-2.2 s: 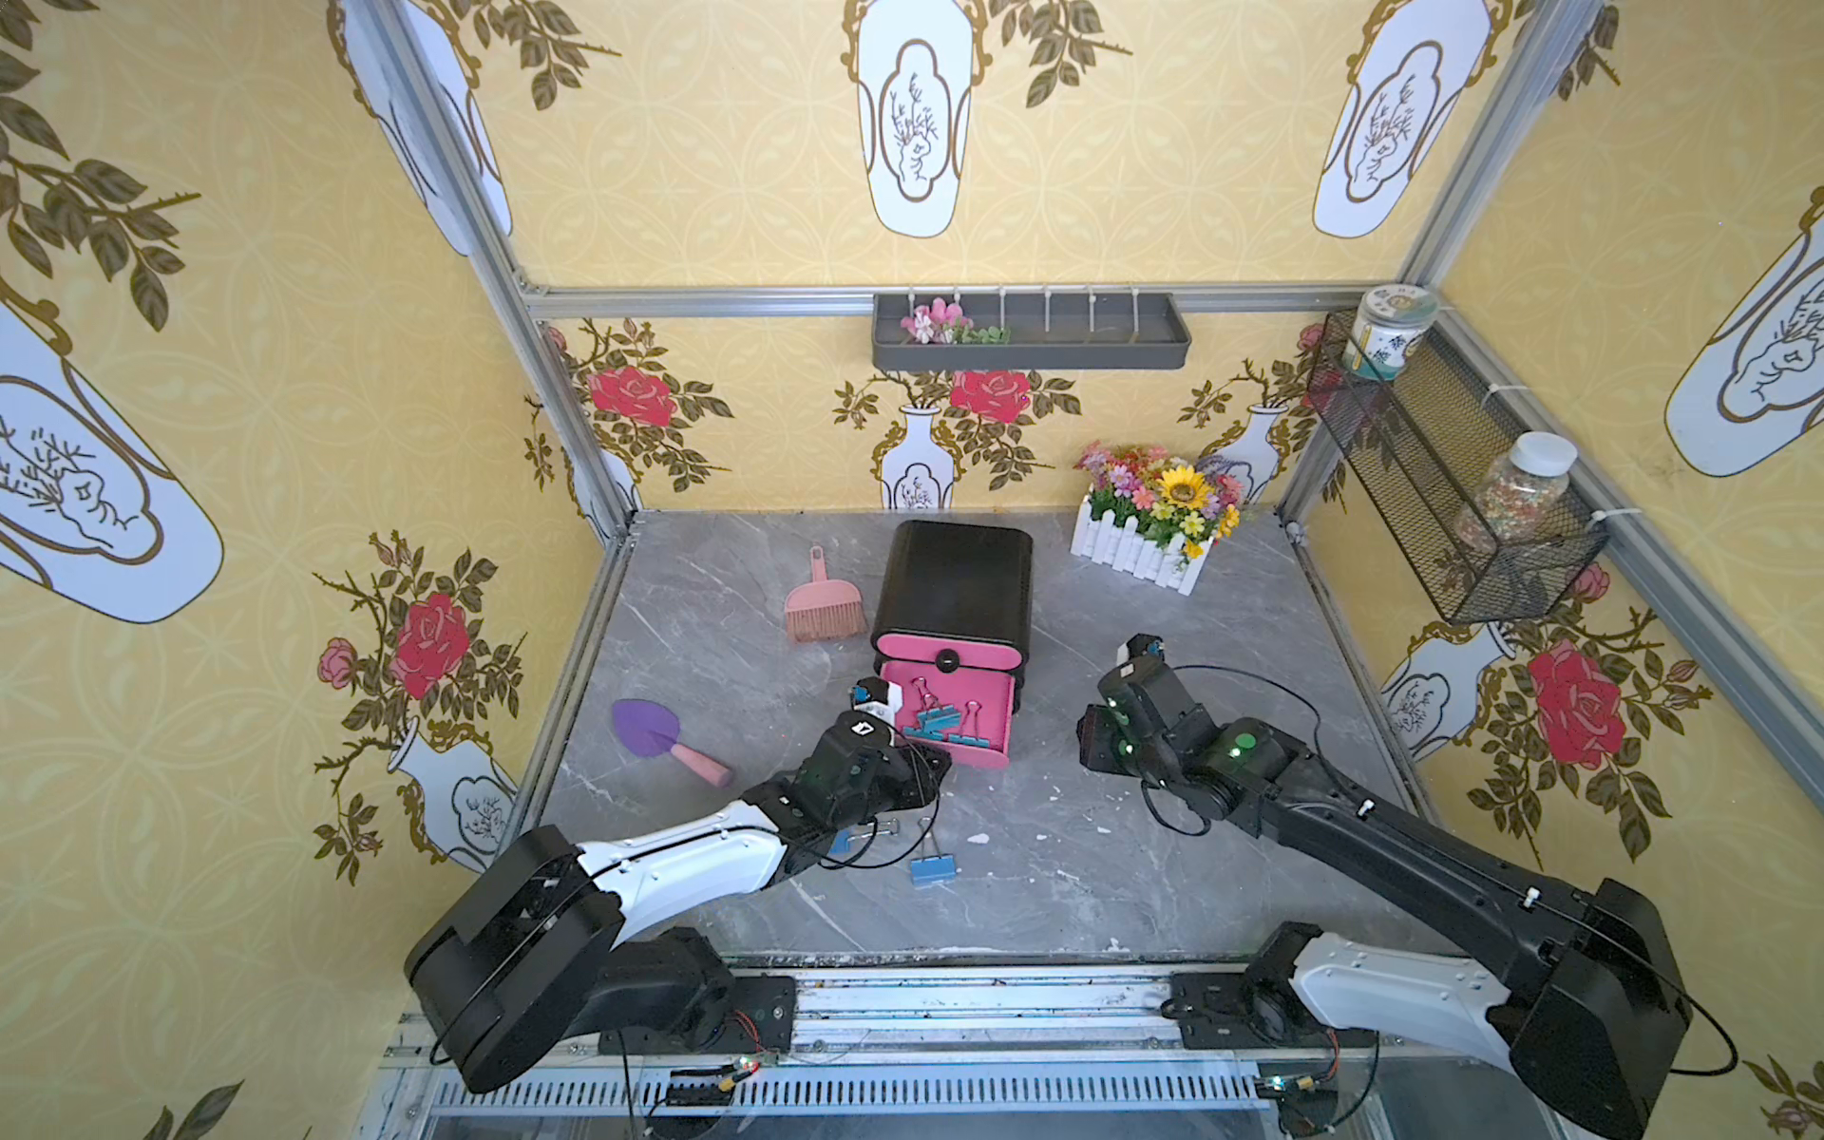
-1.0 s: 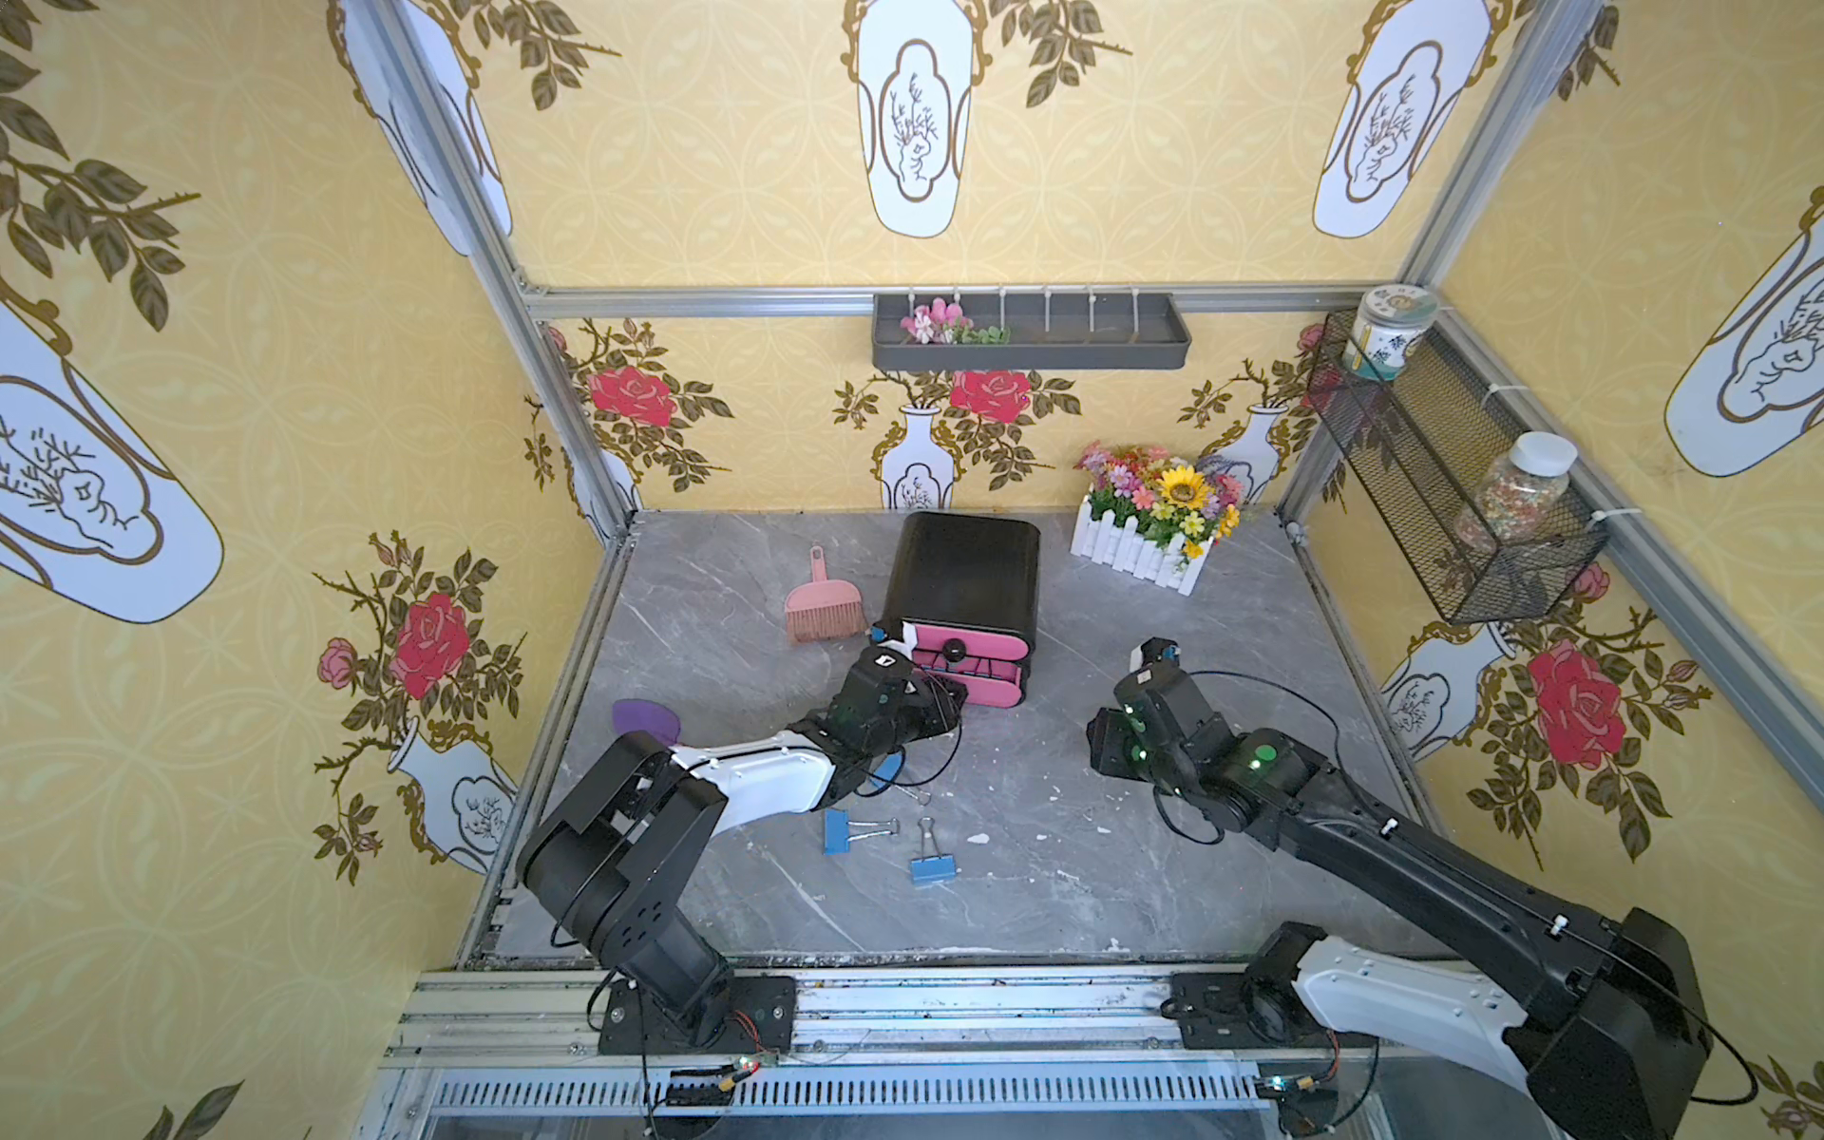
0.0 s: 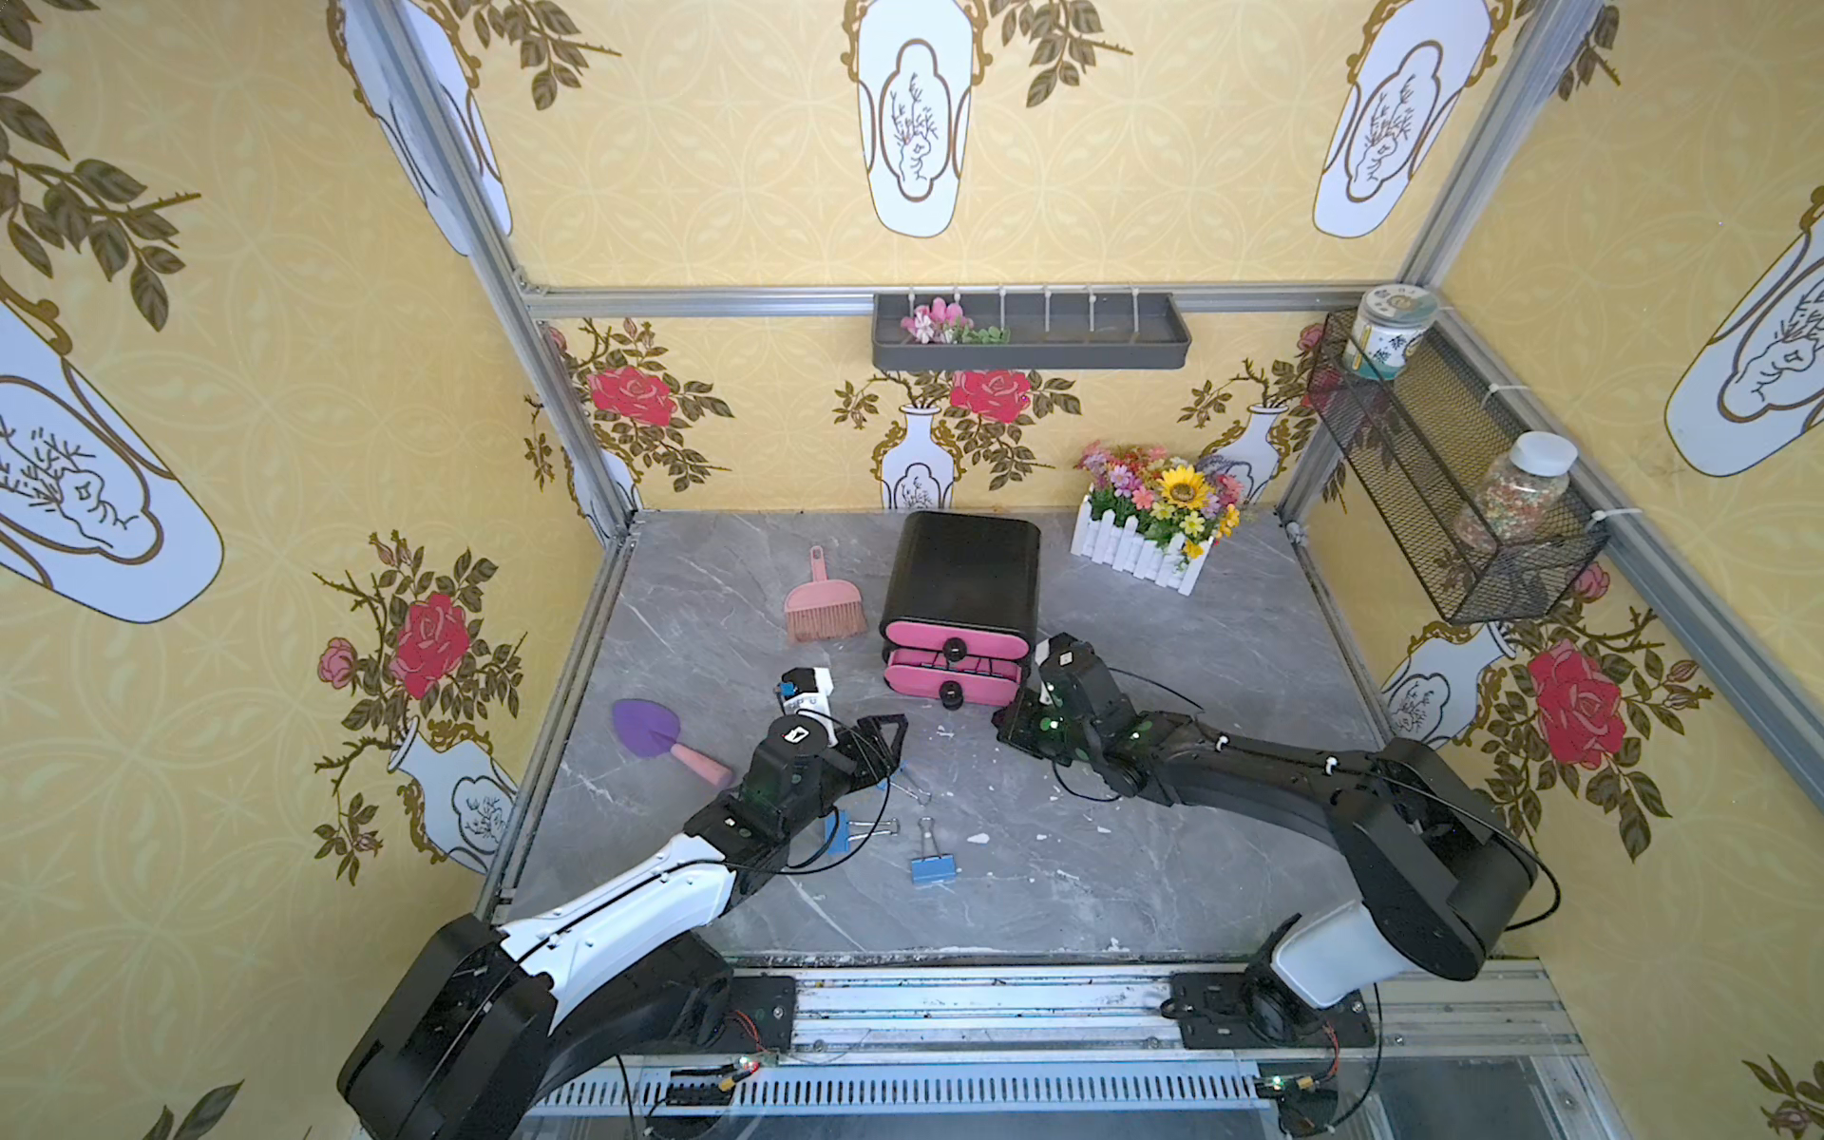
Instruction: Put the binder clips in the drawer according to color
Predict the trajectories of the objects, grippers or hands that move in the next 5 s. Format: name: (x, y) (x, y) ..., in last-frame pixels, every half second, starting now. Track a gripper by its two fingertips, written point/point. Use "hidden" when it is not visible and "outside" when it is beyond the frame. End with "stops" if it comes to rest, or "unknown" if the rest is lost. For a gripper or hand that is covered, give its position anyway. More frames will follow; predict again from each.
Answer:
robot's left gripper: (871, 733)/(905, 720) (868, 742)/(902, 727) (871, 743)/(904, 728) (875, 741)/(910, 725) (898, 720)/(936, 713) (933, 708)/(973, 706) (935, 706)/(969, 703) (944, 705)/(973, 701) (948, 711)/(959, 709) (932, 730)/(960, 724) (932, 761)/(945, 745)
robot's right gripper: (995, 717)/(996, 717) (991, 704)/(992, 705) (989, 685)/(990, 686) (986, 673)/(987, 674) (999, 698)/(1009, 709) (1088, 707)/(1118, 719) (1113, 732)/(1147, 745) (1111, 735)/(1146, 748) (1109, 740)/(1145, 753) (1079, 746)/(1115, 758) (1059, 731)/(1091, 743)

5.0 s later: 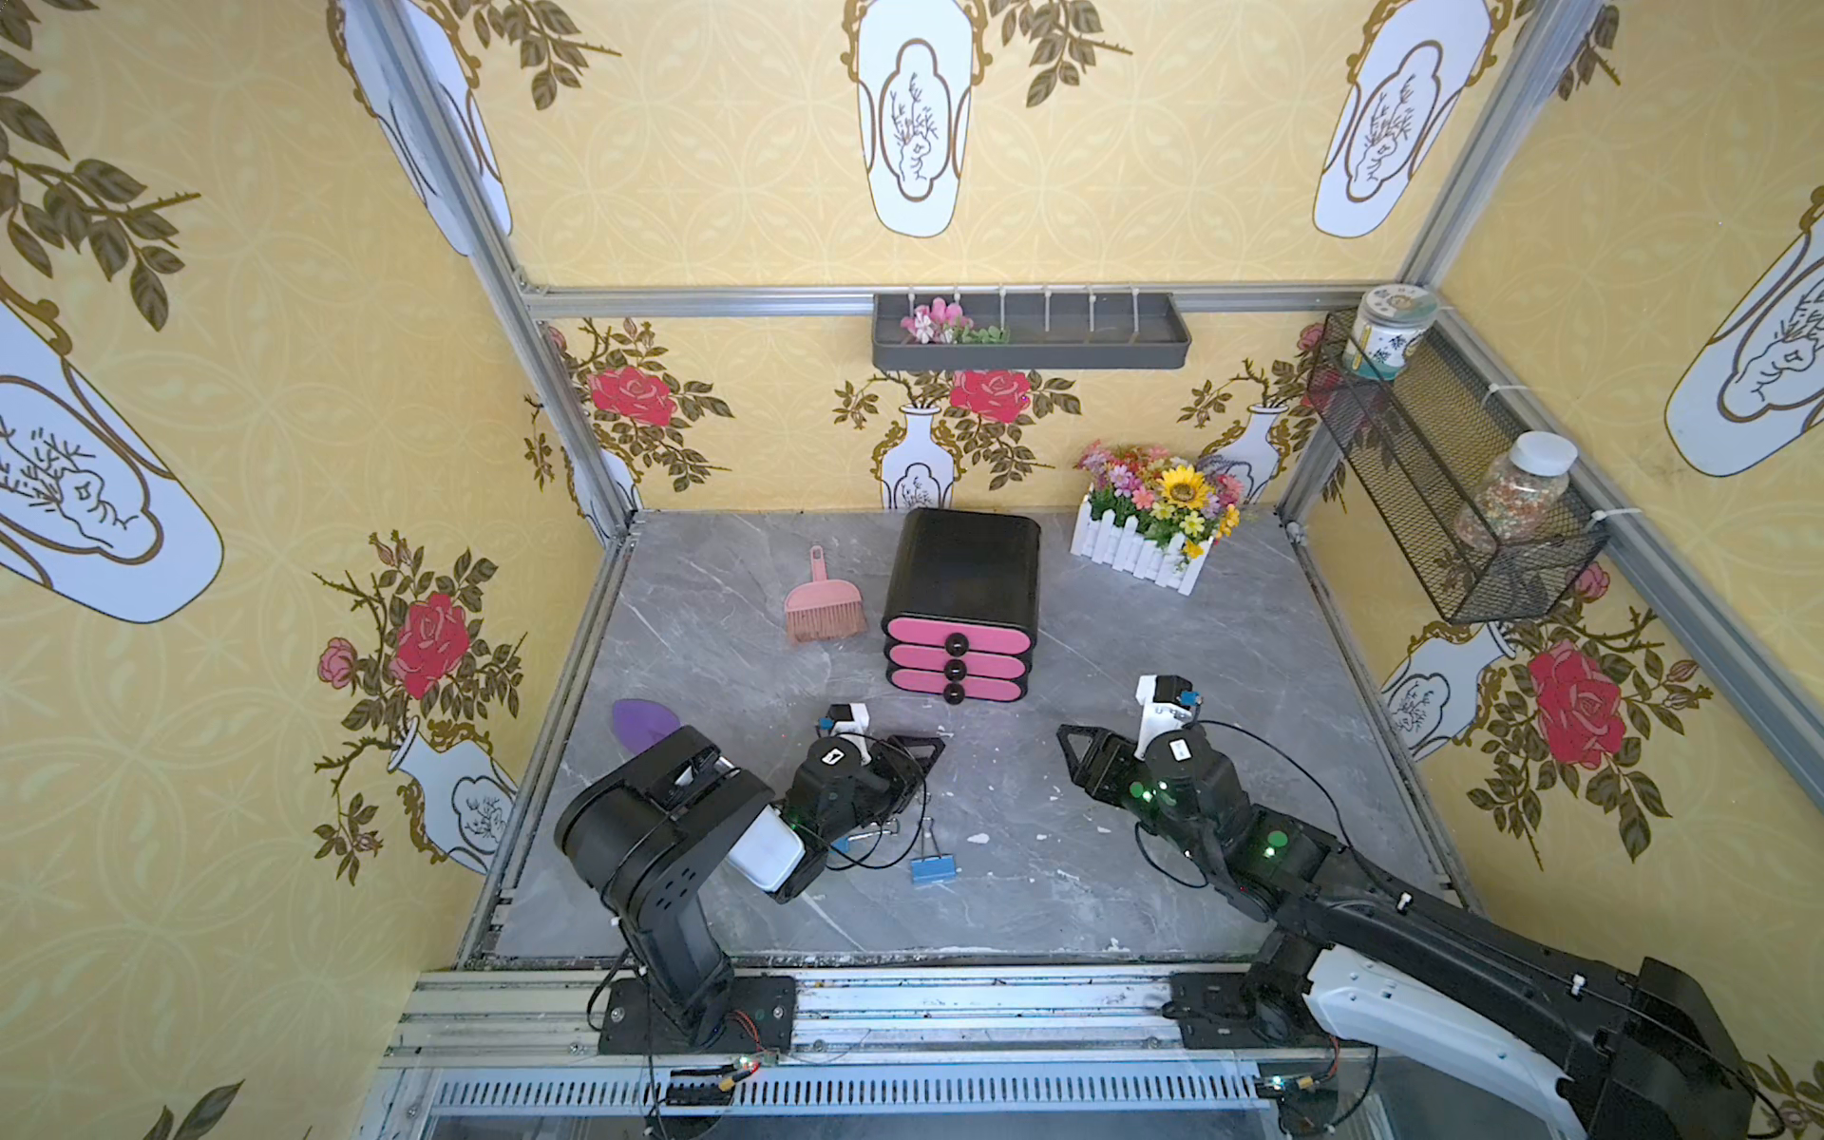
robot's left gripper: (932, 762)/(943, 744) (938, 735)/(941, 713) (943, 717)/(946, 696) (950, 706)/(953, 685) (940, 723)/(947, 699) (945, 709)/(953, 686) (956, 712)/(964, 689) (952, 709)/(960, 687) (954, 704)/(960, 683) (957, 701)/(961, 684) (952, 724)/(956, 707)
robot's right gripper: (1060, 730)/(1092, 742) (1076, 724)/(1108, 736) (1077, 730)/(1109, 742) (1082, 728)/(1113, 740) (1087, 729)/(1118, 743) (1090, 731)/(1121, 746) (1097, 729)/(1127, 743) stops

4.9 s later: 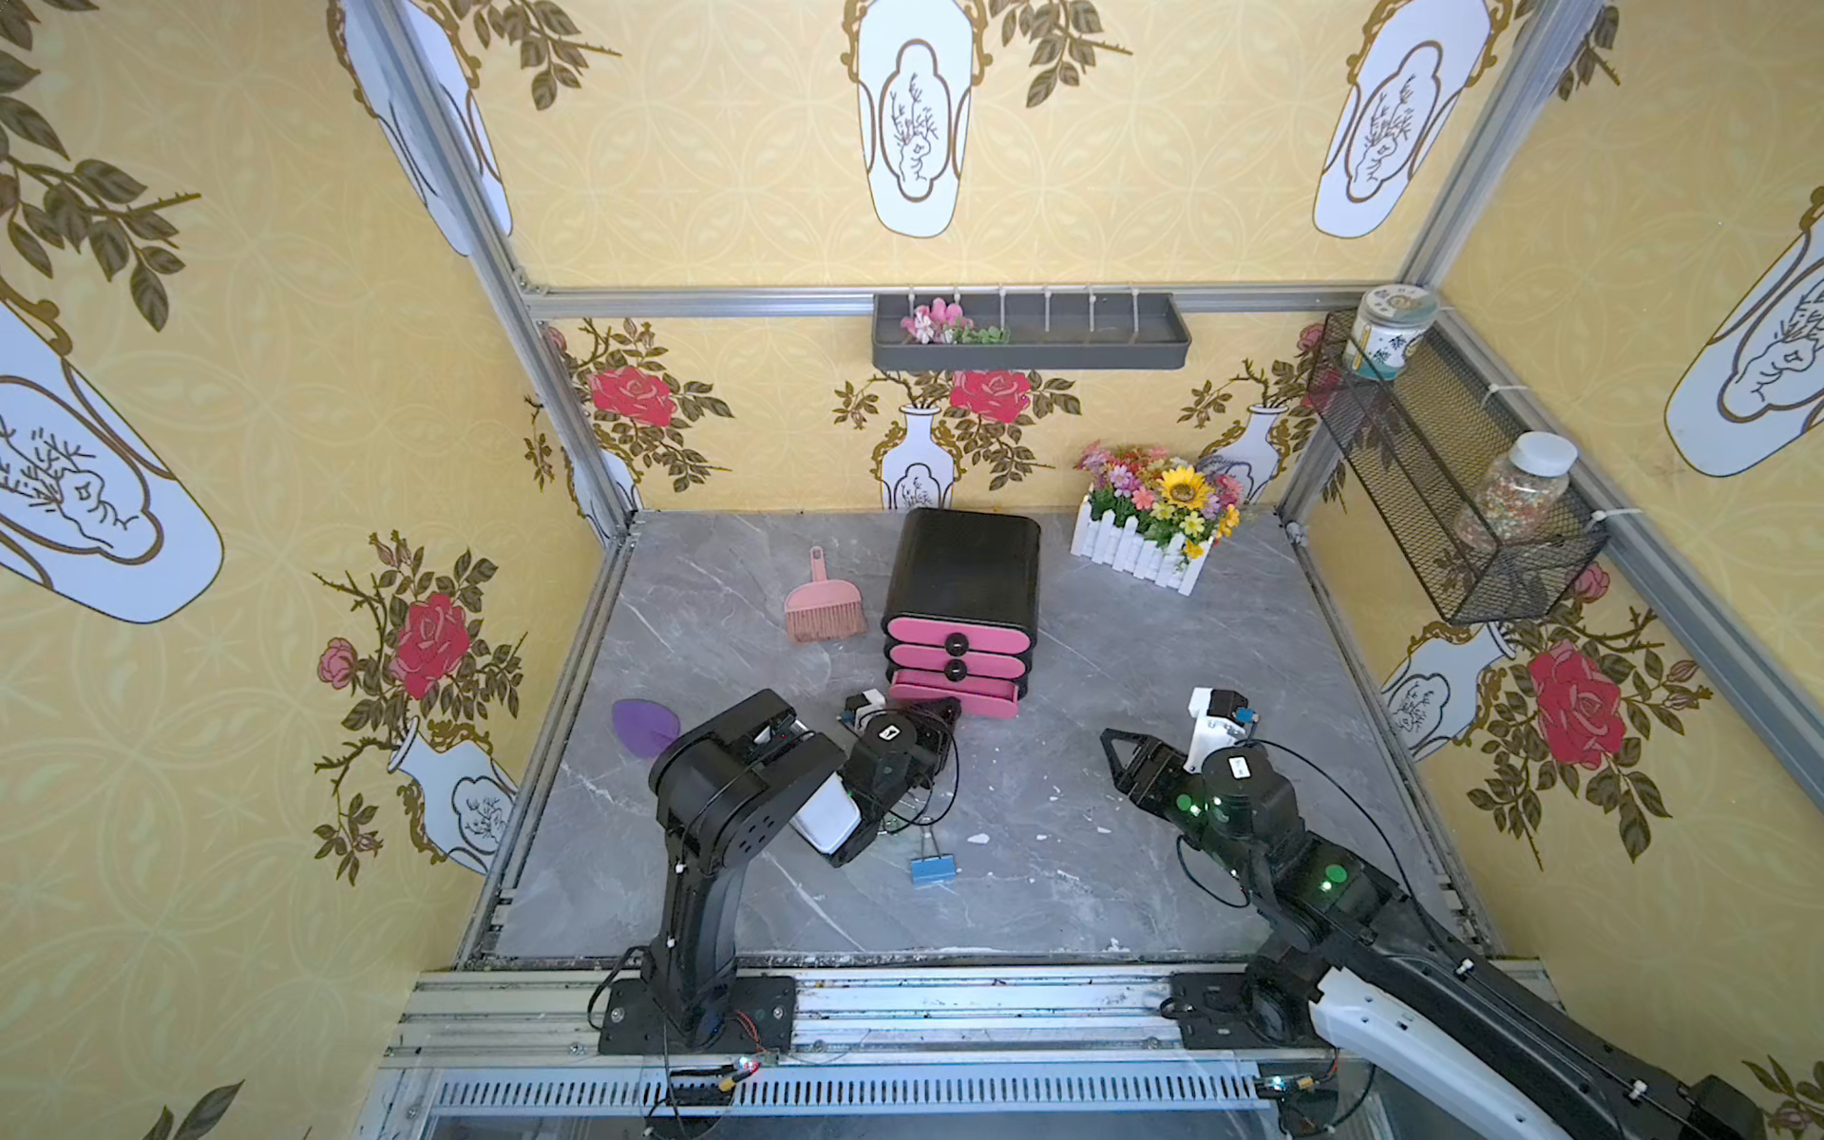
robot's left gripper: (953, 719)/(957, 702) (945, 758)/(949, 741) (945, 768)/(951, 741) (929, 772)/(938, 738) (834, 753)/(861, 719) (785, 810)/(819, 772) (784, 817)/(818, 779) (788, 820)/(821, 781) stops
robot's right gripper: (1104, 734)/(1135, 749) (1101, 739)/(1130, 754) (1092, 739)/(1124, 755) (1067, 739)/(1104, 752) (927, 823)/(982, 814) (900, 873)/(957, 854) (914, 872)/(959, 858) (911, 841)/(949, 830) (927, 738)/(962, 729) (908, 724)/(943, 716) (897, 722)/(945, 710)

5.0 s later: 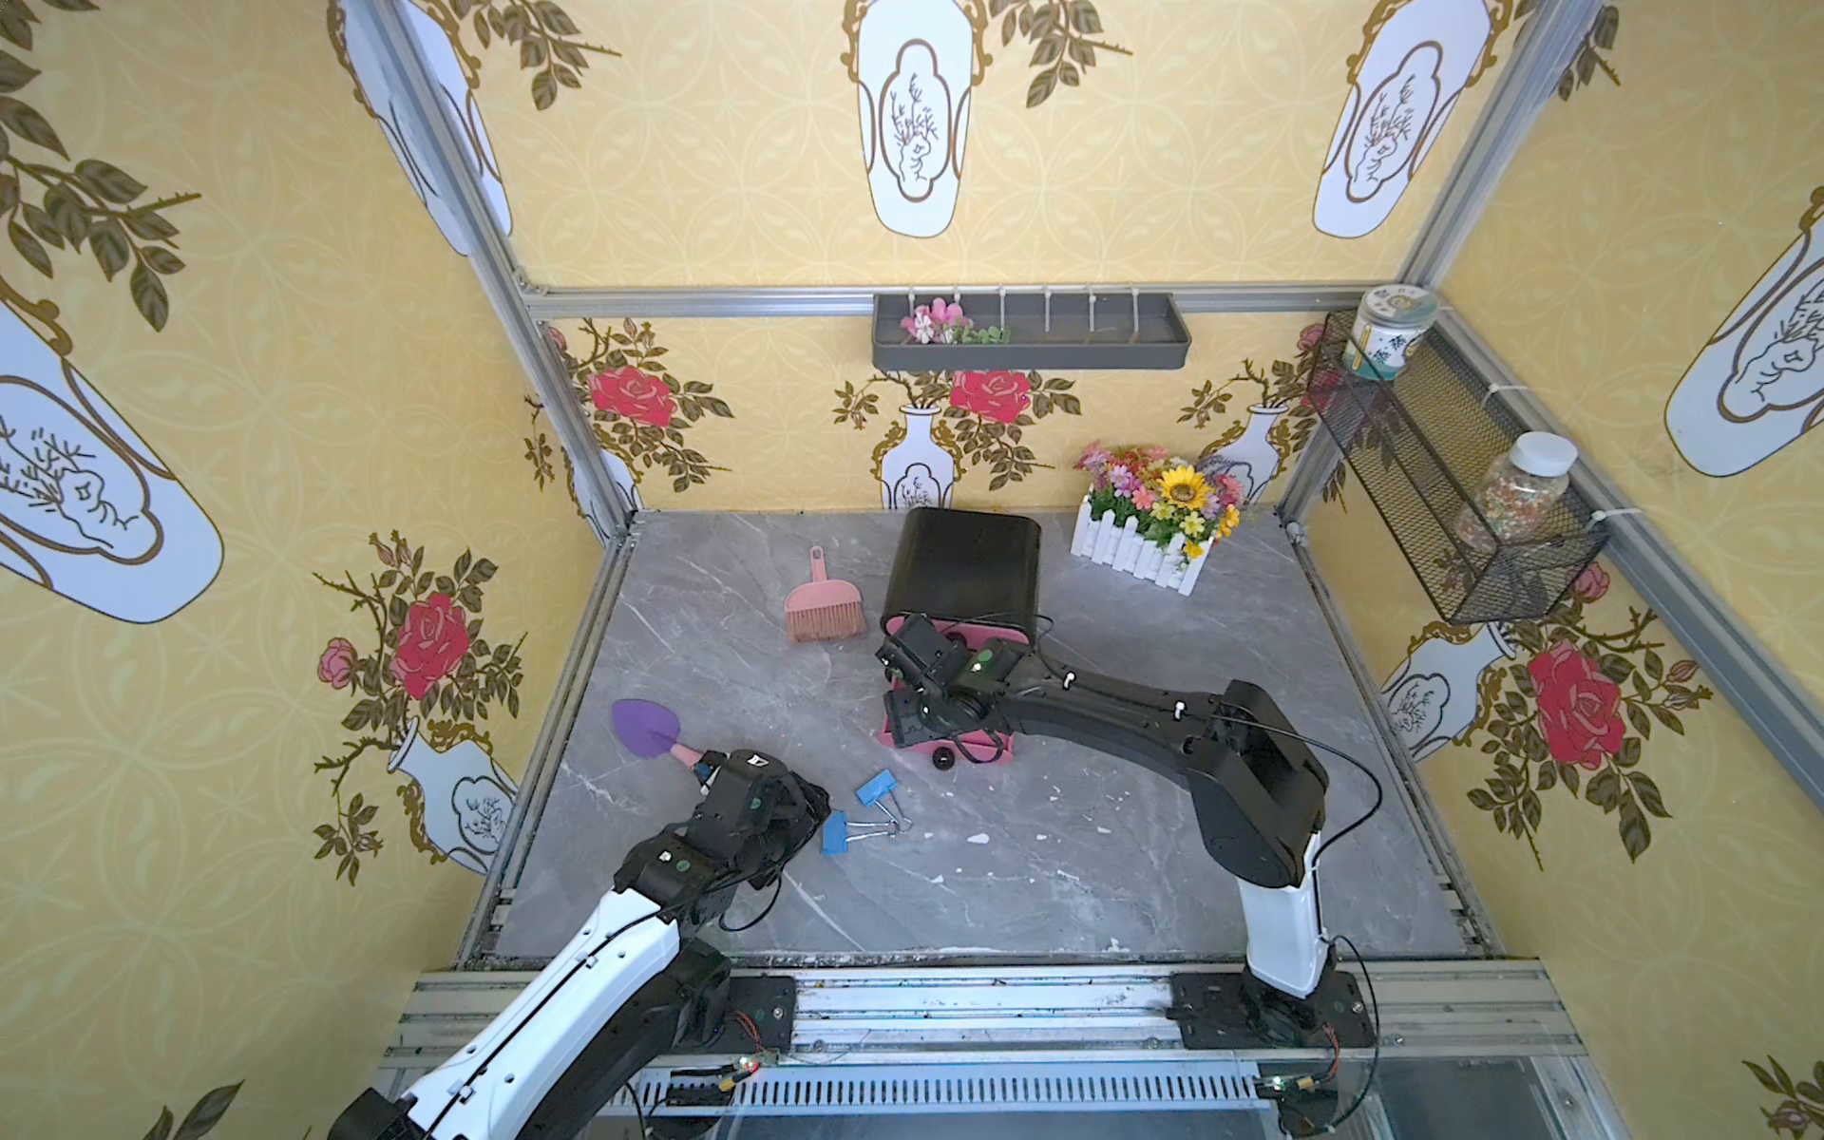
blue binder clip: (847, 832) (847, 832) (847, 832) (847, 832) (847, 832) (847, 832) (844, 830) (842, 828) (846, 811) (887, 736) (918, 706)
robot's left gripper: (791, 834)/(824, 794) (792, 856)/(824, 812) (804, 860)/(834, 812) (816, 861)/(829, 796) (824, 858)/(835, 786) (816, 864)/(825, 798) (823, 855)/(831, 800) (834, 846)/(840, 804) (818, 838)/(824, 797) (861, 736)/(868, 699) (909, 710)/(917, 673)
robot's right gripper: (895, 722)/(943, 710) (873, 791)/(916, 764) (870, 810)/(909, 782) (924, 776)/(969, 751) (951, 757)/(998, 736) (963, 758)/(1010, 738) (972, 762)/(1016, 745) (977, 760)/(1021, 744) (982, 755)/(1026, 739) (1016, 735)/(1062, 724) (1044, 733)/(1092, 724)

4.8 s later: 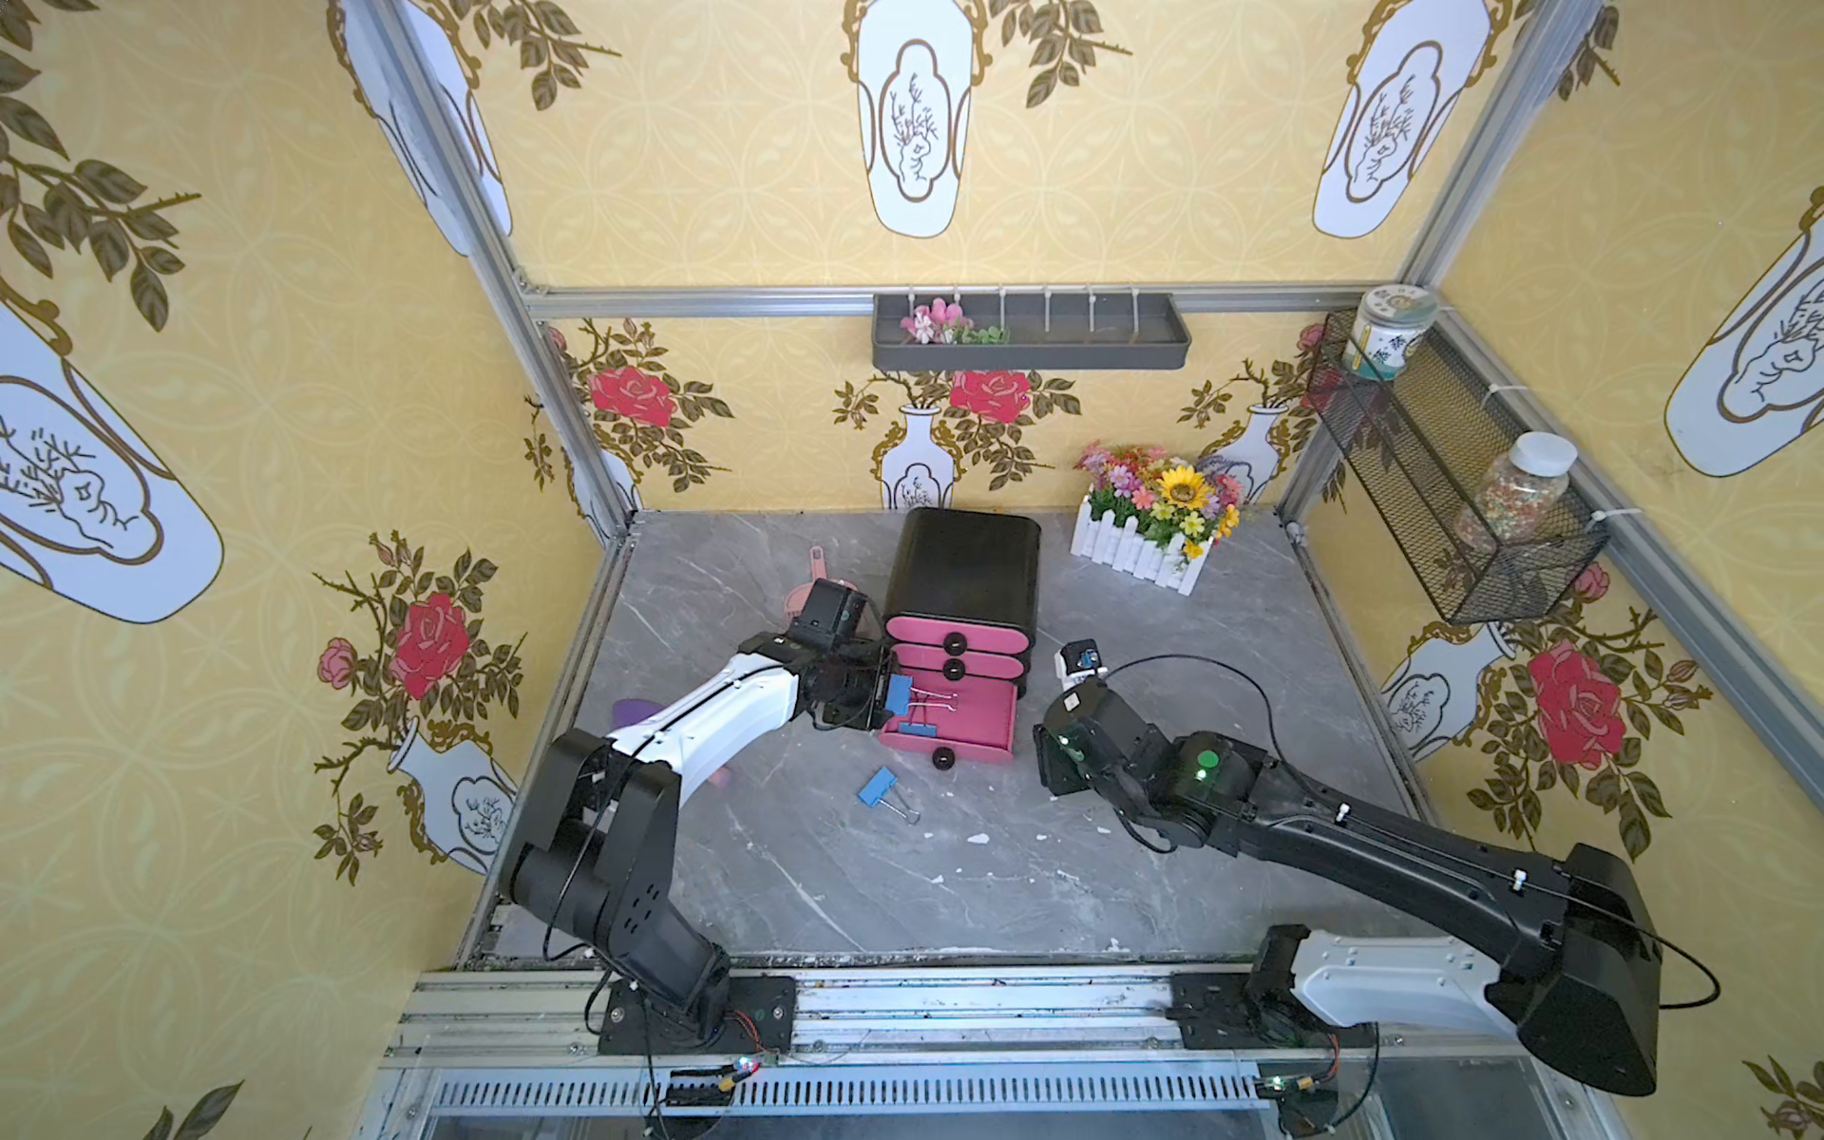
robot's left gripper: (892, 711)/(899, 675) (913, 724)/(925, 666) (840, 747)/(850, 685) (766, 836)/(775, 770) (767, 849)/(777, 783) (769, 855)/(778, 789) stops
robot's right gripper: (1035, 734)/(1081, 724) (1040, 739)/(1091, 728) (931, 772)/(979, 749) (838, 793)/(882, 766) (840, 804)/(882, 771) (851, 800)/(893, 766) (856, 801)/(889, 774) (865, 768)/(897, 744) (924, 732)/(953, 707) (930, 727)/(953, 696) (937, 725)/(958, 688)

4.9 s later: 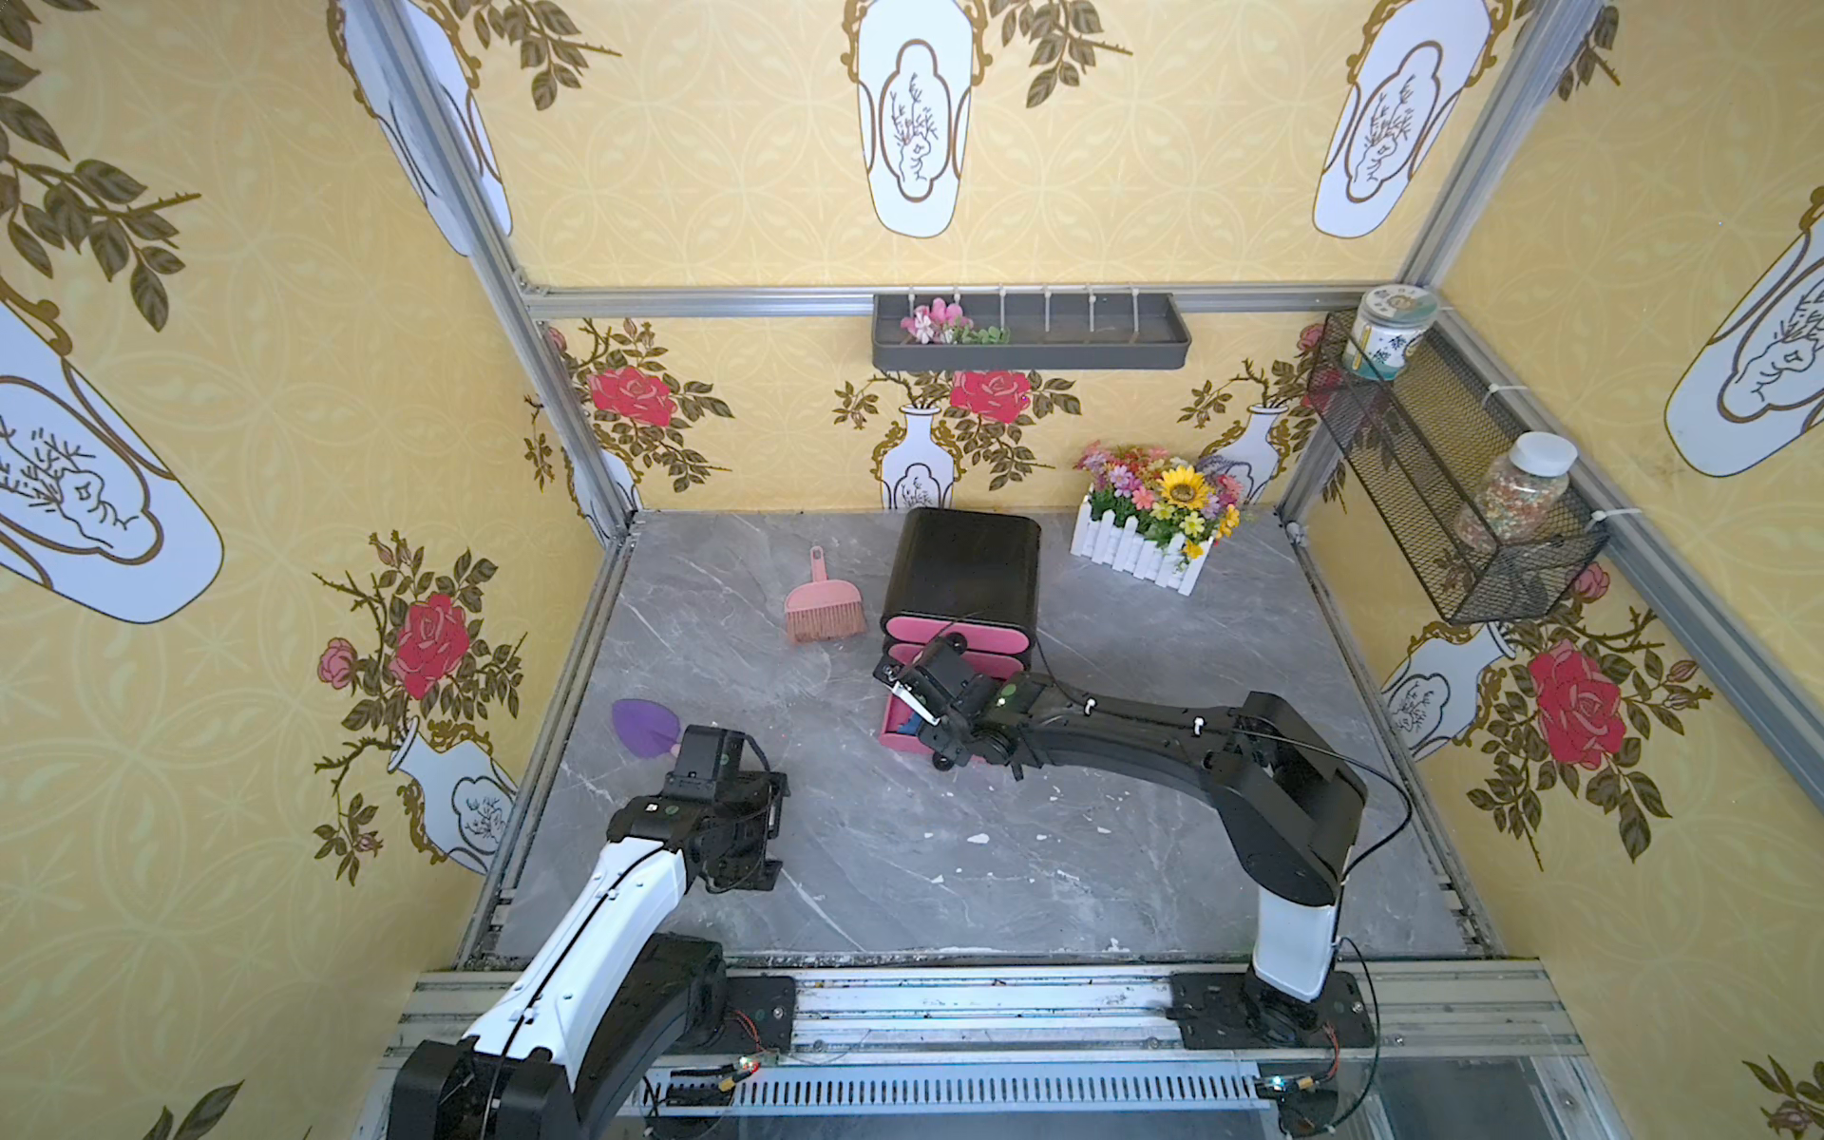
pink drawer with black knob: (949, 712) (949, 712) (949, 712) (950, 707) (952, 695) (954, 684) stops
robot's left gripper: (779, 861)/(786, 795) (779, 848)/(788, 785) (852, 786)/(876, 748) (925, 763)/(952, 755) (932, 756)/(963, 755) (941, 755)/(953, 755) (944, 728)/(950, 728) (891, 741)/(908, 738) (835, 747)/(856, 738) stops
robot's right gripper: (936, 723)/(955, 690) (942, 722)/(970, 677) (986, 689)/(1038, 659) (1042, 694)/(1100, 679) (1044, 700)/(1101, 687) (1051, 702)/(1109, 689) (1057, 713)/(1112, 701) (1049, 755)/(1050, 755) (1005, 727)/(1006, 728) (997, 693)/(998, 694) (1002, 698)/(1003, 699)

